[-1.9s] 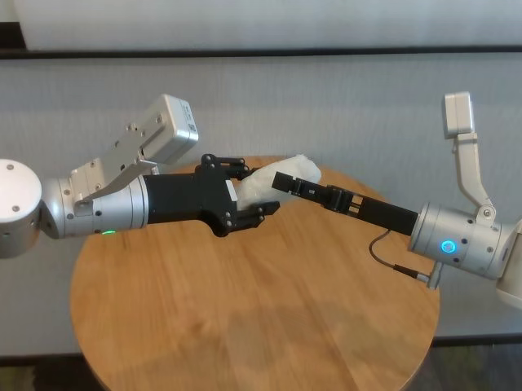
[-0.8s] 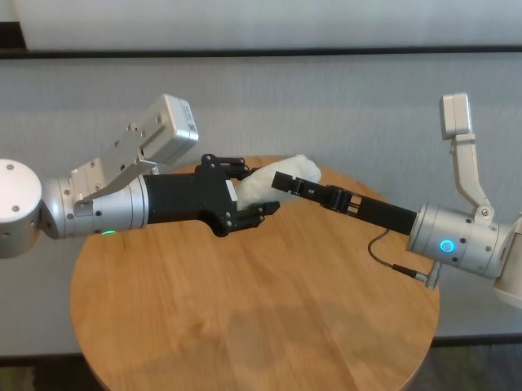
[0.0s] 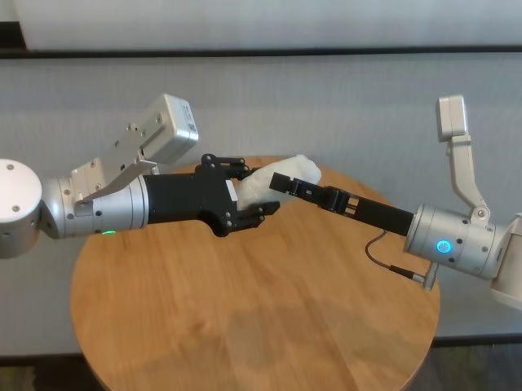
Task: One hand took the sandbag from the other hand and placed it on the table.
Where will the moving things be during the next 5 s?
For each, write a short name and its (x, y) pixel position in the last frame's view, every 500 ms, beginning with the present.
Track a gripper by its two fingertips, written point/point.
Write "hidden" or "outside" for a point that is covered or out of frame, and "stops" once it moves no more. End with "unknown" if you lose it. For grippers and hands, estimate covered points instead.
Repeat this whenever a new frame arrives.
left gripper: (268, 172)/(279, 204) (268, 172)/(279, 204) (268, 172)/(279, 204) (268, 172)/(280, 204) (269, 172)/(280, 204) (270, 172)/(281, 204) (271, 172)/(282, 204) (270, 168)/(283, 207) (266, 162)/(285, 214) stops

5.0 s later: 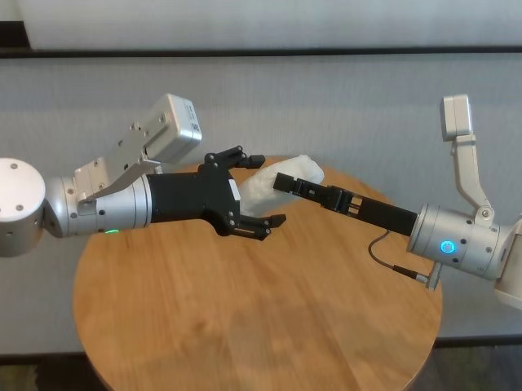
white sandbag: (267, 193) (267, 193) (267, 192) (266, 191) (266, 191) (266, 191) (265, 191) (263, 191) (273, 189) (307, 177) (330, 186)
left gripper: (264, 159)/(285, 218) (279, 154)/(296, 218) (265, 147)/(283, 211) (206, 123)/(236, 182) (180, 125)/(215, 181) (168, 129)/(205, 184) (155, 136)/(192, 189) (144, 148)/(182, 198) stops
right gripper: (276, 181)/(277, 186) (276, 180)/(277, 185) (276, 179)/(277, 184) (276, 179)/(277, 183) (276, 178)/(277, 183) (275, 178)/(277, 183) (274, 178)/(276, 183) (272, 178)/(275, 183) (280, 178)/(282, 182) (309, 168)/(312, 171) (331, 178)/(333, 180)

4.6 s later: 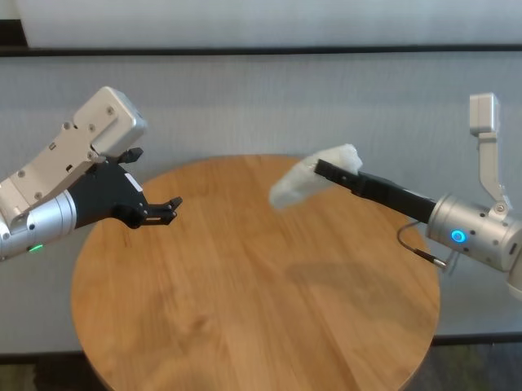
white sandbag: (315, 174) (334, 189) (353, 203) (359, 210) (356, 216) (352, 223) (352, 221) (353, 220) (348, 229) (340, 243) (341, 245)
right gripper: (316, 166)/(319, 169) (334, 181)/(337, 182) (352, 195)/(355, 196) (357, 202)/(360, 203) (354, 208)/(357, 208) (350, 221)/(351, 223) (349, 222)/(350, 225) (350, 223)/(350, 226) (348, 223)/(350, 226) (346, 222)/(349, 227) (342, 218)/(347, 222)

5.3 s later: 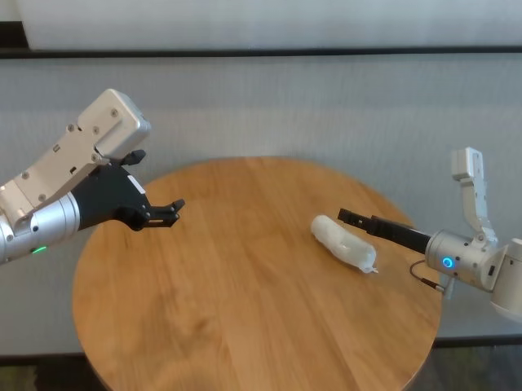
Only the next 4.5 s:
right gripper: (339, 214)/(347, 218) (328, 210)/(336, 215) (315, 213)/(324, 217) (307, 218)/(316, 222) (303, 221)/(312, 224) (300, 225)/(310, 227) stops

